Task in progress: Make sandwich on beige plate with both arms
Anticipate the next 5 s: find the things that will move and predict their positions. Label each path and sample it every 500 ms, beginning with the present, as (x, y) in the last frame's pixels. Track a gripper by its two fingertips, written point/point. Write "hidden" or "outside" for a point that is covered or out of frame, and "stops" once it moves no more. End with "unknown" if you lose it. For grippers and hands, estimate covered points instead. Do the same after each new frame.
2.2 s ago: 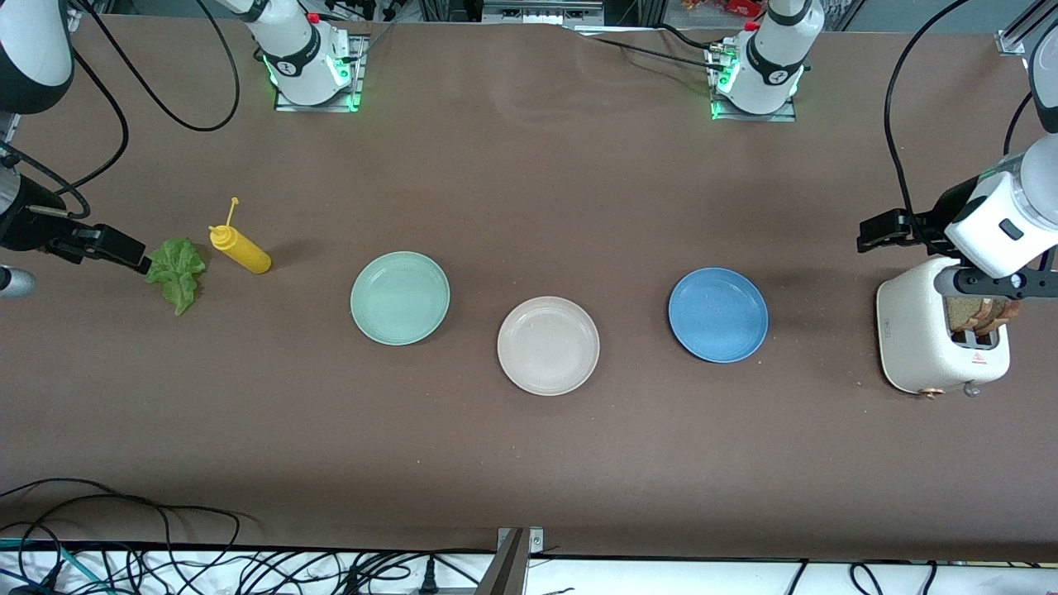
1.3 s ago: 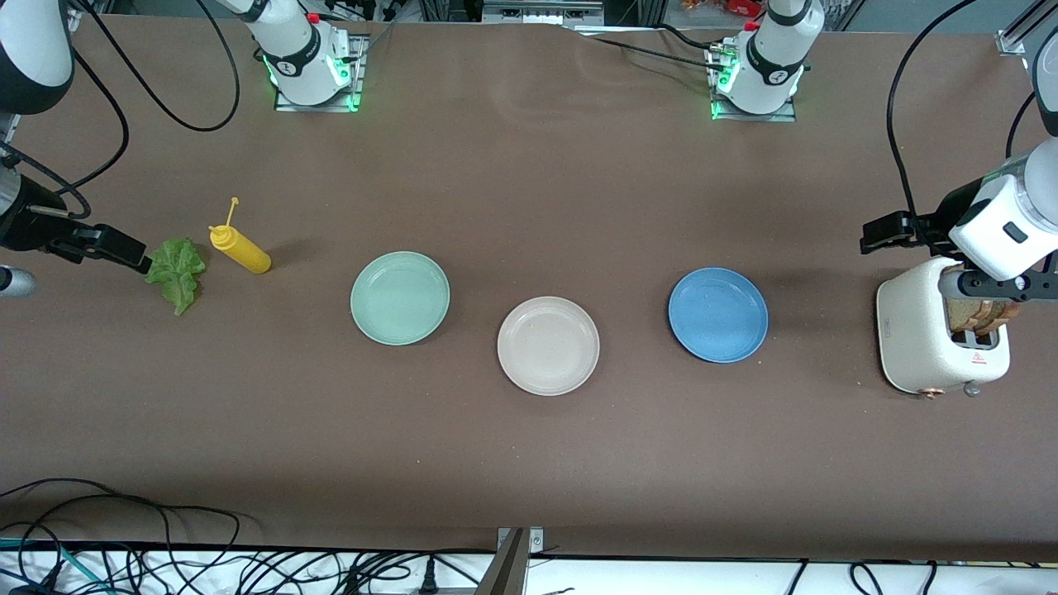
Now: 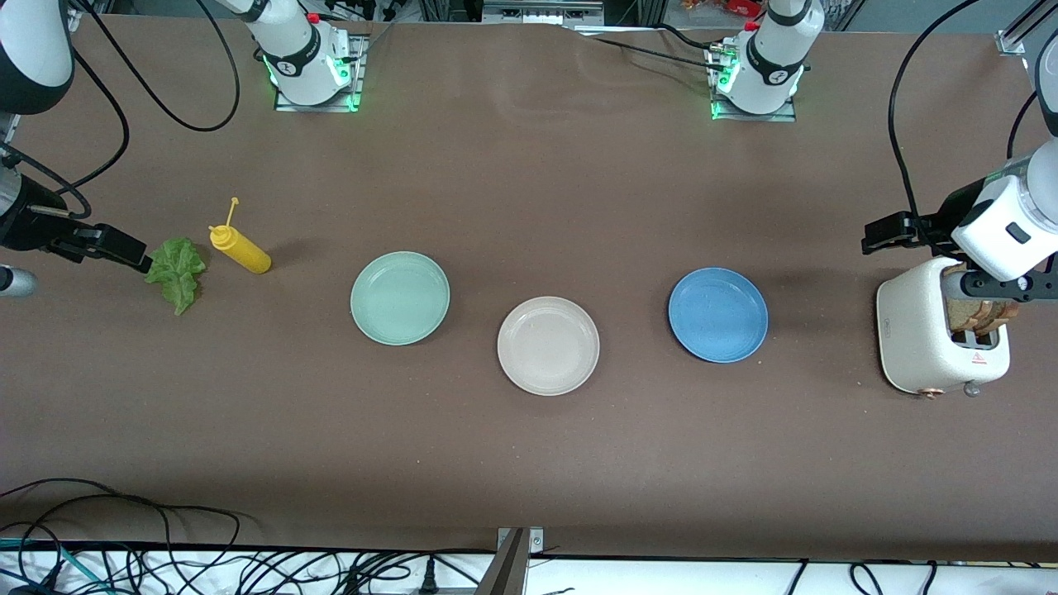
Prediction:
robot's left gripper: (866, 246)/(929, 248) (866, 246)/(929, 248) (866, 246)/(929, 248) (866, 246)/(929, 249) (865, 246)/(929, 248) (863, 246)/(927, 248) (865, 246)/(928, 248) (908, 261)/(969, 262) (941, 290)/(998, 291) (936, 301)/(991, 304) (951, 308)/(1005, 312)

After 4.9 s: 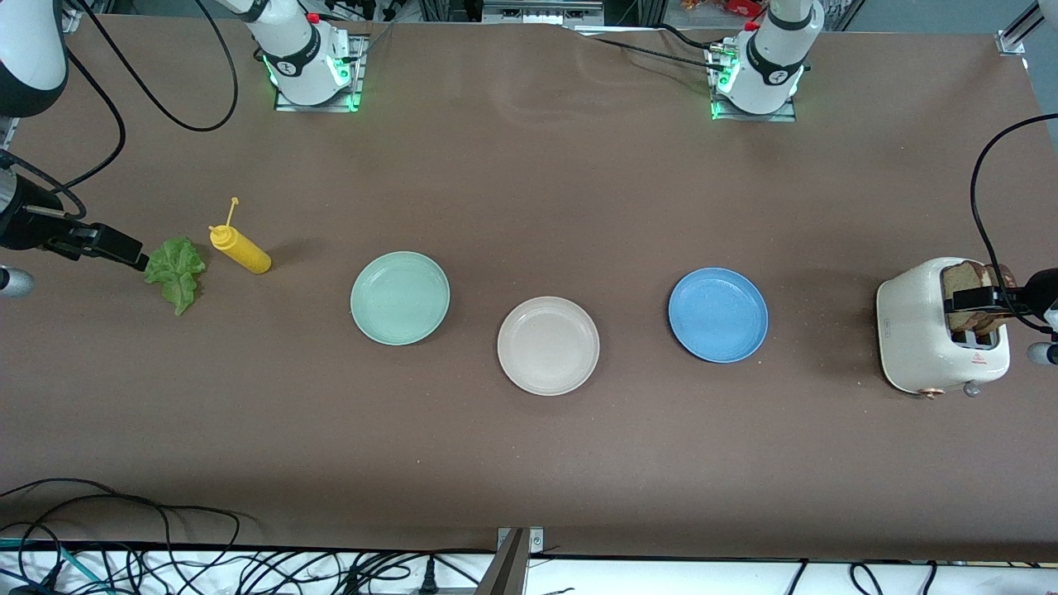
light brown bread slice: (965, 301) (965, 301) (965, 301) (965, 301) (965, 301) (967, 300) (972, 299) (887, 296) (775, 291) (652, 287) (584, 320)
robot's left gripper: (947, 306)/(1001, 310) (950, 312)/(1003, 316) (945, 314)/(997, 318) (935, 312)/(980, 315) (952, 310)/(962, 312) (964, 312)/(969, 313) (986, 316)/(991, 318) (931, 310)/(936, 312) (780, 301)/(784, 302) (653, 306)/(657, 306) (585, 340)/(588, 339)

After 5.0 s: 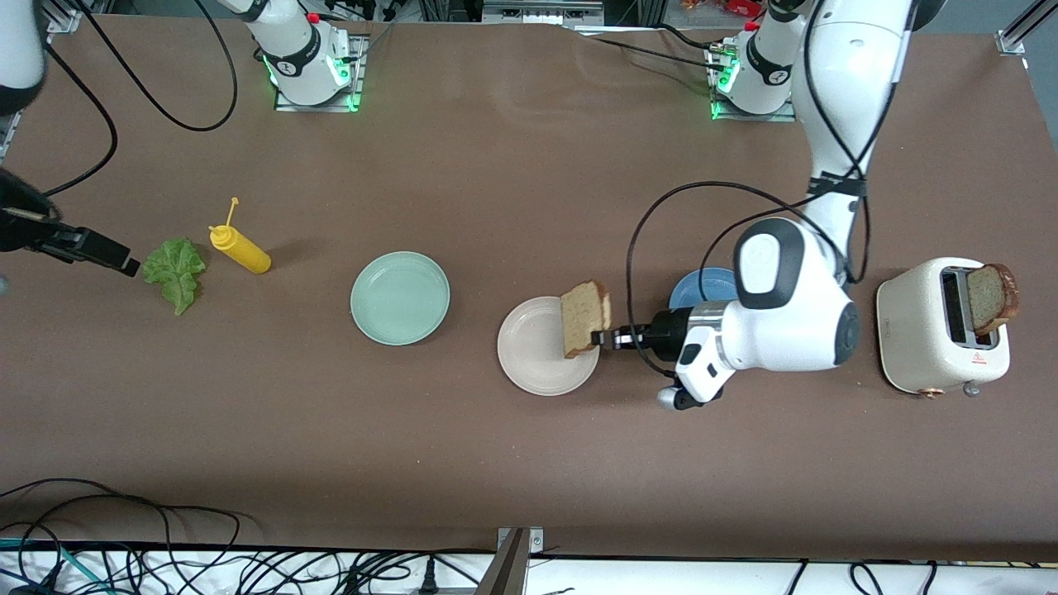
light brown bread slice: (585, 319) (562, 329) (539, 338) (524, 344) (528, 341) (533, 337) (538, 333) (542, 329) (542, 338) (542, 347) (542, 352)
robot's left gripper: (590, 337)/(593, 337) (548, 351)/(551, 351) (533, 355)/(536, 354) (526, 360)/(530, 359) (528, 362)/(533, 361) (519, 364)/(547, 357) (518, 365)/(552, 356) (518, 365)/(553, 356) (586, 409)/(615, 395) (587, 410)/(616, 395) (623, 396)/(660, 385)
robot's right gripper: (78, 258)/(133, 270) (67, 261)/(116, 276) (79, 262)/(137, 275) (85, 259)/(141, 277) (88, 263)/(145, 281) (91, 264)/(148, 281) (85, 263)/(142, 281) (74, 262)/(131, 280) (75, 262)/(132, 280) (74, 262)/(131, 280) (50, 264)/(106, 279)

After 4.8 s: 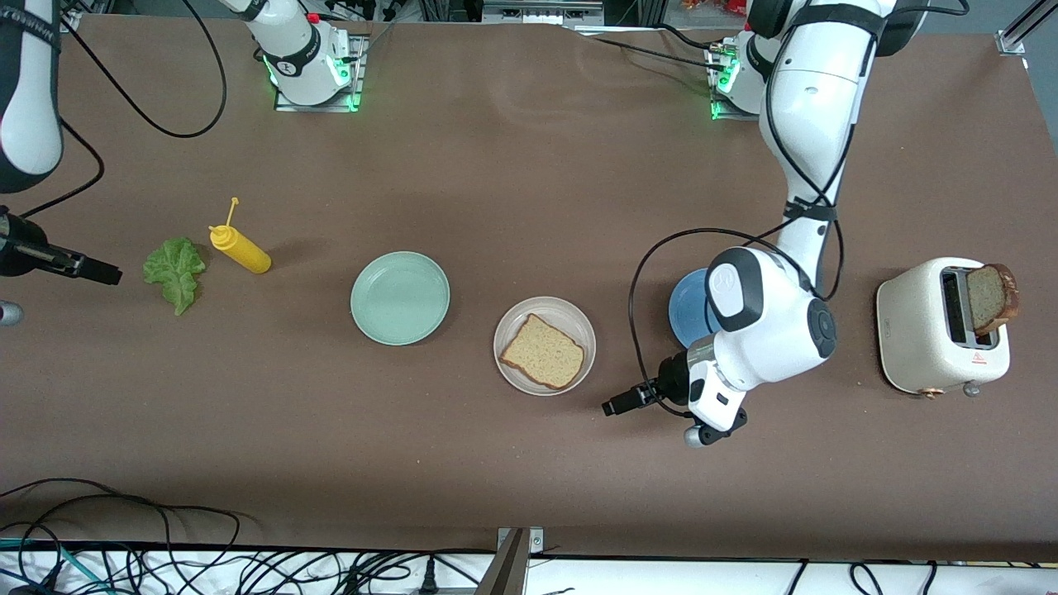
green lettuce leaf: (175, 273) (175, 273) (175, 273) (175, 273) (175, 273) (174, 273) (157, 275) (112, 262) (213, 268) (354, 281) (463, 304)
robot's left gripper: (604, 409)/(636, 395) (646, 379)/(685, 371) (695, 354)/(741, 349) (738, 345)/(786, 346) (789, 315)/(843, 318) (835, 283)/(894, 286) (878, 256)/(942, 257) (863, 262)/(924, 261) (864, 263)/(925, 262) stops
robot's right gripper: (58, 261)/(116, 278) (76, 281)/(128, 295) (137, 284)/(182, 295) (164, 268)/(207, 277) (155, 262)/(198, 269) (171, 263)/(187, 265) (166, 272)/(169, 273) (119, 248)/(122, 249) (201, 247)/(203, 248) (366, 273)/(367, 275) (468, 309)/(468, 312)

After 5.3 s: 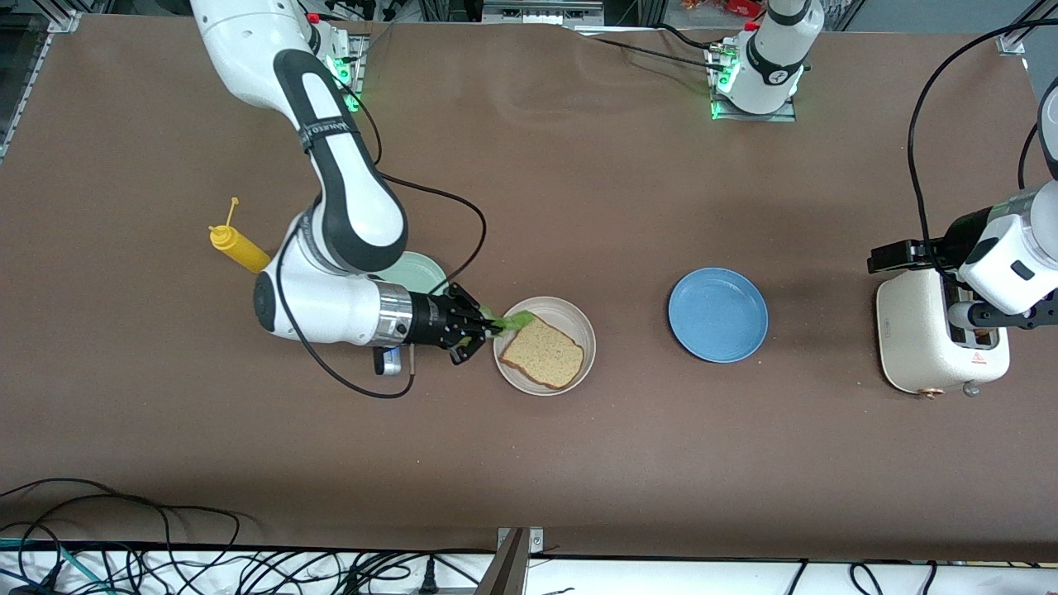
green lettuce leaf: (501, 322) (528, 331) (538, 332) (540, 341) (542, 351) stops
robot's left gripper: (872, 265)/(932, 263) (869, 265)/(930, 264) (868, 265)/(928, 264) (866, 265)/(927, 264) (865, 265)/(926, 264) (865, 265)/(926, 264) (864, 265)/(925, 264) (864, 268)/(925, 266) (915, 287)/(975, 283) (950, 291)/(1015, 285) (964, 295)/(1030, 288)
robot's right gripper: (497, 325)/(497, 328) (525, 337)/(525, 340) (536, 338)/(536, 340) (543, 339)/(543, 347) (540, 322)/(542, 361) (508, 329)/(514, 376) (374, 299)/(398, 343) (210, 271)/(258, 285) (145, 282)/(186, 259) (163, 281)/(186, 238) (186, 272)/(201, 227)

